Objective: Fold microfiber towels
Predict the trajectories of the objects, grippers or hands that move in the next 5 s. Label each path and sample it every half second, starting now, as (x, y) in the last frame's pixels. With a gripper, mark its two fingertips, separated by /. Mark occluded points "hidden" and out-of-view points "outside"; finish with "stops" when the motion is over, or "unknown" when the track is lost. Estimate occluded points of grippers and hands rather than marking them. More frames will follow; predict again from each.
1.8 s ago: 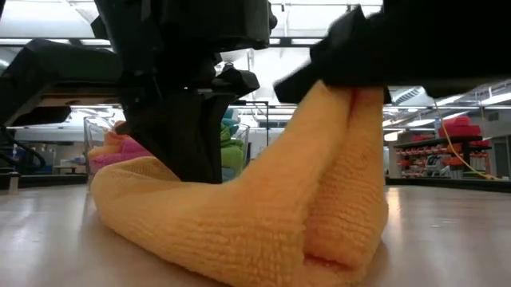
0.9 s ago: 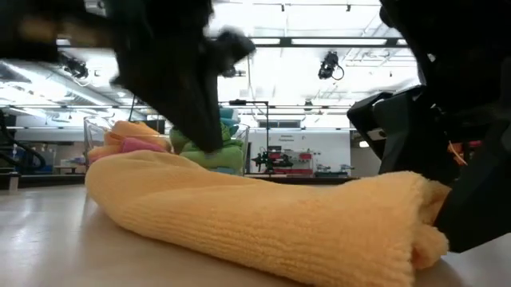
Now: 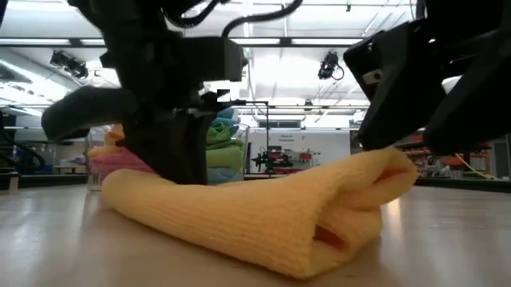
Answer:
orange microfiber towel: (263, 211) (263, 215) (263, 215) (263, 215) (263, 215) (252, 211) (257, 212) (323, 203) (383, 185) (439, 194) (444, 210)
robot's left gripper: (198, 190)/(188, 196) (195, 165)/(186, 169) (174, 142)/(166, 144) (175, 105)/(170, 106) (155, 84)/(149, 83) (151, 77)/(144, 76) (154, 74)/(146, 73) (122, 61)/(112, 59) (136, 56)/(125, 54) stops
robot's right gripper: (425, 145)/(362, 144) (410, 107)/(342, 105) (385, 152)/(307, 120) (403, 117)/(299, 82) (426, 232)/(312, 155) outside/(277, 207) (338, 282)/(316, 262) (393, 226)/(388, 224) outside outside outside

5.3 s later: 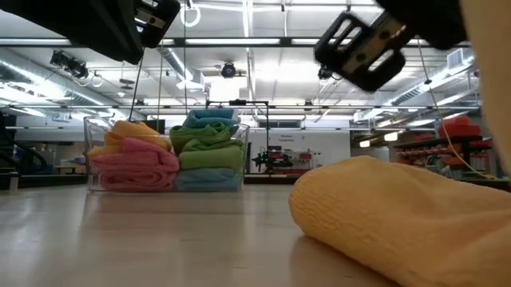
orange microfiber towel: (447, 219) (427, 195) (415, 203) (415, 201) (415, 199) (414, 200) (403, 194) (395, 191) stops
robot's left gripper: (139, 58)/(125, 55) (141, 58)/(128, 54) (137, 56)/(124, 53) (128, 56)/(116, 52) (126, 58)/(115, 55) (106, 59)/(95, 56) stops
robot's right gripper: outside (452, 136)/(445, 139) (387, 153)/(379, 157) (392, 139)/(348, 167) (371, 102)/(338, 131) outside/(384, 18) (370, 152)/(342, 161) (335, 161)/(318, 166) (319, 124)/(304, 132) (288, 112)/(278, 118) (303, 164)/(296, 166)

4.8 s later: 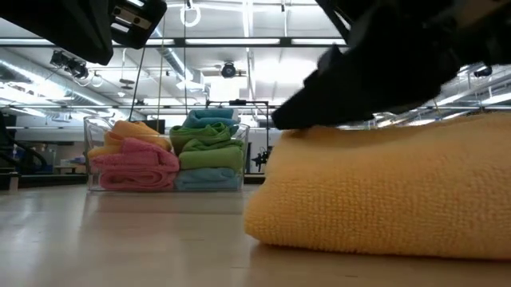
orange microfiber towel: (395, 190) (387, 195) (391, 195) (391, 195) (393, 202) (389, 201) (373, 149) (342, 87) (322, 66) (308, 70) (299, 77)
robot's left gripper: (107, 58)/(99, 56) (107, 58)/(99, 56) (109, 60)/(96, 56) (112, 60)/(97, 56) (112, 61)/(97, 57) (109, 66)/(95, 62) (79, 68)/(63, 65) (174, 42)/(158, 29) (254, 34)/outside (283, 49)/outside (285, 65)/(289, 37)
robot's right gripper: (273, 113)/(267, 118) (295, 214)/(290, 212) (283, 105)/(278, 108) (332, 102)/(309, 116) (352, 137)/(326, 172) (377, 205)/(350, 223) (364, 208)/(362, 210) (320, 51)/(318, 54) (327, 30)/(326, 31) (312, 48)/(311, 48) (301, 63)/(301, 63)

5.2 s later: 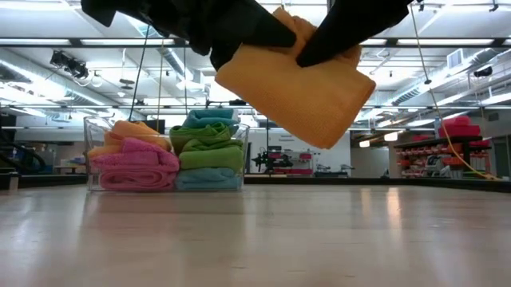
orange microfiber towel: (297, 80) (296, 78) (216, 92) (166, 96) (155, 92) (148, 88) (154, 92) (153, 102) (146, 112) (140, 122) (136, 124)
robot's left gripper: (288, 61)/(291, 40) (292, 46)/(292, 44) (247, 74)/(247, 73) (180, 77)/(180, 75) (170, 79)/(170, 80) (170, 62)/(170, 62) (175, 73)/(174, 75) (176, 75)/(174, 77) (165, 88)/(164, 90) (154, 118)/(151, 121) (147, 130)/(142, 137)
robot's right gripper: (301, 64)/(300, 65) (303, 65)/(302, 66) (360, 42)/(349, 52) (372, 70)/(364, 71) (364, 88)/(360, 87) (360, 84)/(357, 83) (359, 83)/(357, 82) (359, 83)/(357, 82) (360, 80)/(357, 80) stops

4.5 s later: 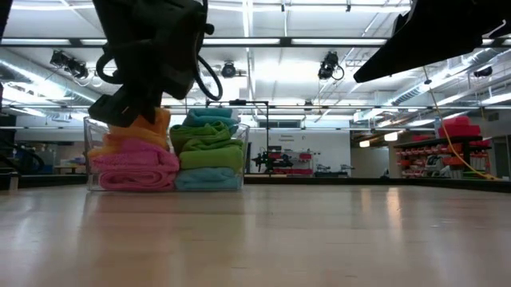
orange microfiber towel: (140, 122) (136, 124) (132, 126) stops
robot's left gripper: (154, 118)/(151, 121) (147, 130)/(142, 137) (156, 130)/(149, 141) (156, 120)/(148, 130) (173, 78)/(170, 79) (173, 49)/(171, 46) outside outside outside outside (147, 17)/(146, 16)
robot's right gripper: (359, 78)/(356, 79) (359, 78)/(356, 79) (359, 78)/(356, 79) (359, 77)/(357, 78) (364, 75)/(359, 76) (332, 78)/(319, 84) outside/(331, 12) outside/(369, 7) outside outside (394, 17)/(383, 27)

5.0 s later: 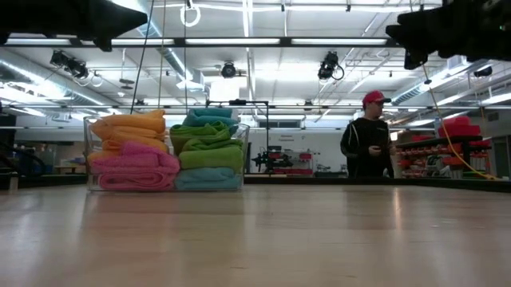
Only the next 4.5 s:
robot's left gripper: (147, 17)/(146, 16) (138, 36)/(137, 34) (132, 52)/(131, 51) (132, 45)/(131, 45) stops
robot's right gripper: (394, 17)/(383, 27) (400, 40)/(389, 49) (389, 70)/(381, 76) stops

